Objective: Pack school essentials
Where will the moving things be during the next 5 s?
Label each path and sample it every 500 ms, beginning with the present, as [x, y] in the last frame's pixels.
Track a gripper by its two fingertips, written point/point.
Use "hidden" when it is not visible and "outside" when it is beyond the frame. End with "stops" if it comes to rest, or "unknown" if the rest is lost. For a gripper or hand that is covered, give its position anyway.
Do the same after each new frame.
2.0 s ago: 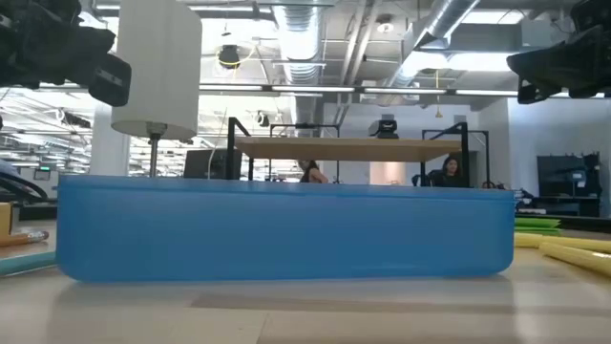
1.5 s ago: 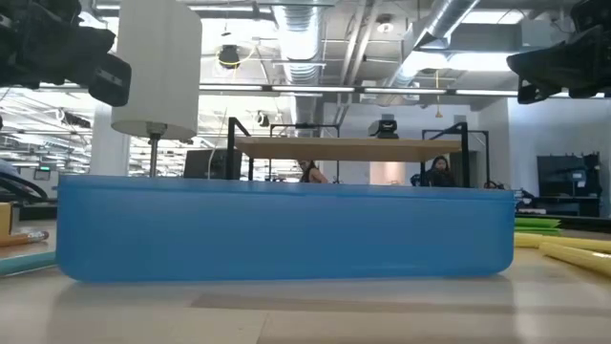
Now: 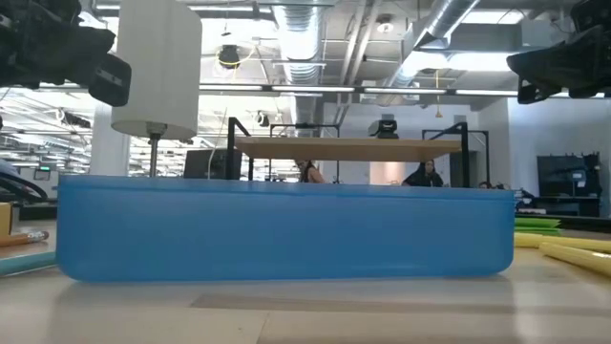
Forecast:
robot's left gripper: [108, 40]/[108, 40] [108, 40]/[108, 40] [108, 40]/[108, 40] [108, 40]/[108, 40] [108, 40]/[108, 40] [108, 40]/[108, 40] [126, 36]/[126, 36] [131, 28]/[131, 28] [133, 30]/[133, 30] stops
robot's right gripper: [512, 65]/[507, 66] [511, 64]/[507, 66] [512, 32]/[508, 34] [511, 6]/[507, 10] [485, 2]/[481, 6] [472, 44]/[469, 48] [500, 114]/[492, 121] [519, 155]/[510, 158] [538, 211]/[515, 204] [532, 246]/[509, 226] [526, 242]/[512, 227]

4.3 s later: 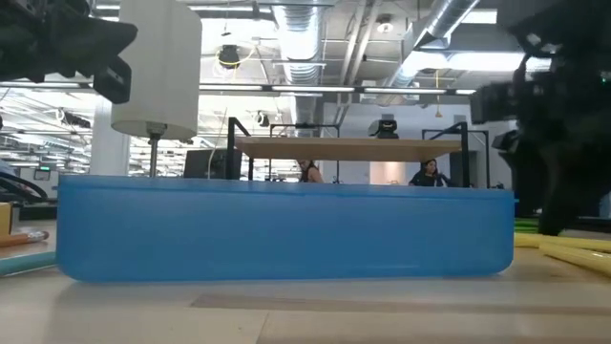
green sticky note pad: [522, 226] [518, 227] hidden [510, 226] [506, 226] [506, 226] hidden hidden [495, 204] [406, 75] [373, 130]
robot's right gripper: [545, 239]/[517, 223] [528, 244]/[509, 225] [523, 237]/[519, 232] [516, 218]/[516, 217] [486, 172]/[486, 172] [506, 202]/[494, 186] [513, 241]/[505, 221] [519, 244]/[516, 239] [509, 203]/[509, 203] [427, 64]/[426, 67] [399, 135]/[393, 137]

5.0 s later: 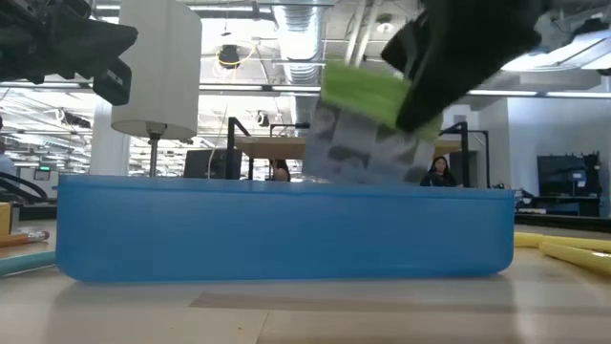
green sticky note pad: [373, 130] [391, 197] [401, 238] stops
robot's left gripper: [134, 34]/[134, 34] [134, 37]/[134, 37] [134, 39]/[134, 39] [148, 68]/[148, 68] stops
robot's right gripper: [399, 135]/[393, 137] [414, 155]/[387, 158] [472, 125]/[438, 132] [517, 177]/[502, 178] [523, 223]/[509, 217] [528, 257]/[515, 249] [528, 254]/[527, 254] [526, 219]/[526, 219] [546, 197]/[538, 200] [491, 218]/[479, 218] [501, 266]/[489, 259]

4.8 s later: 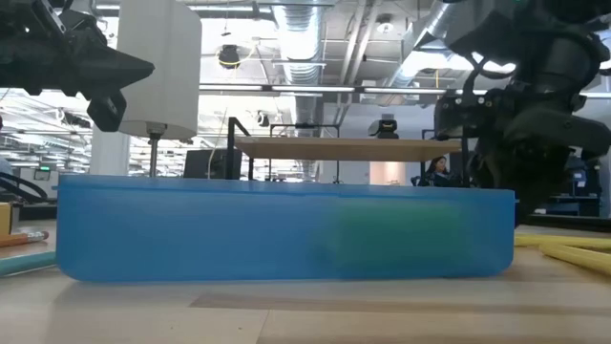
yellow highlighter: [557, 241] [555, 238] [538, 221] [460, 143] [378, 99] [356, 149] [346, 157] [344, 156] [341, 157] [346, 146] [352, 134]
robot's left gripper: [152, 69]/[152, 69] [152, 69]/[152, 69] [152, 69]/[152, 69] [151, 69]/[151, 69] [152, 68]/[152, 68] [144, 61]/[144, 61] [128, 46]/[128, 46] [140, 24]/[140, 24] [230, 39]/[227, 36] [295, 119]/[289, 112] [267, 158]/[259, 154]
robot's right gripper: [498, 254]/[485, 249] [500, 258]/[495, 256] [496, 231]/[495, 231] [430, 148]/[429, 148] [327, 53]/[326, 55] [305, 139]/[300, 144] [296, 146]/[290, 157] [294, 145]/[290, 157] [287, 145]/[288, 158] [295, 141]/[292, 157] [293, 130]/[291, 147]

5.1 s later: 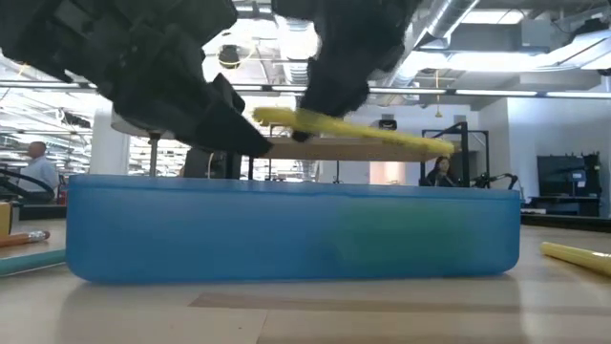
yellow highlighter: [353, 131] [337, 140] [326, 145] [319, 143] [321, 143] [329, 147] [317, 170] [279, 215] [258, 237] stops
robot's left gripper: [270, 149]/[261, 143] [272, 115]/[263, 106] [257, 74]/[246, 60] [283, 97]/[274, 83] [283, 89]/[277, 79] [279, 89]/[278, 87] [255, 122]/[253, 120] [241, 143]/[231, 136] [249, 58]/[225, 23] [179, 118]/[170, 116] [165, 177]/[163, 179]
robot's right gripper: [297, 119]/[295, 138] [293, 116]/[292, 135] [296, 114]/[293, 135] [281, 104]/[281, 126] [285, 107]/[285, 129] [287, 109]/[286, 131] [313, 129]/[309, 146] [328, 138]/[322, 153] [360, 75]/[347, 100] [462, 75]/[439, 94] [448, 78]/[433, 97]

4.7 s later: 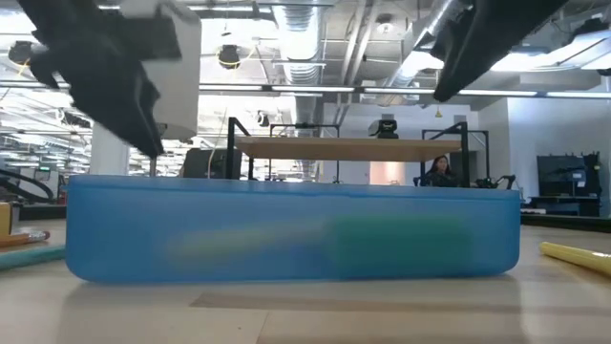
robot's left gripper: [163, 161]/[157, 162] [164, 175]/[162, 178] [155, 184]/[153, 180] [144, 214]/[147, 211] [154, 230]/[158, 227] [147, 234]/[150, 230] [141, 227]/[143, 223] [154, 237]/[157, 234] [157, 238]/[158, 237] [156, 216]/[156, 216] [165, 168]/[165, 168]
robot's right gripper: [455, 79]/[438, 98] [459, 73]/[441, 94] [458, 70]/[441, 91] [438, 77]/[425, 96] [438, 77]/[426, 95] [438, 77]/[426, 95] [438, 77]/[425, 95] stops

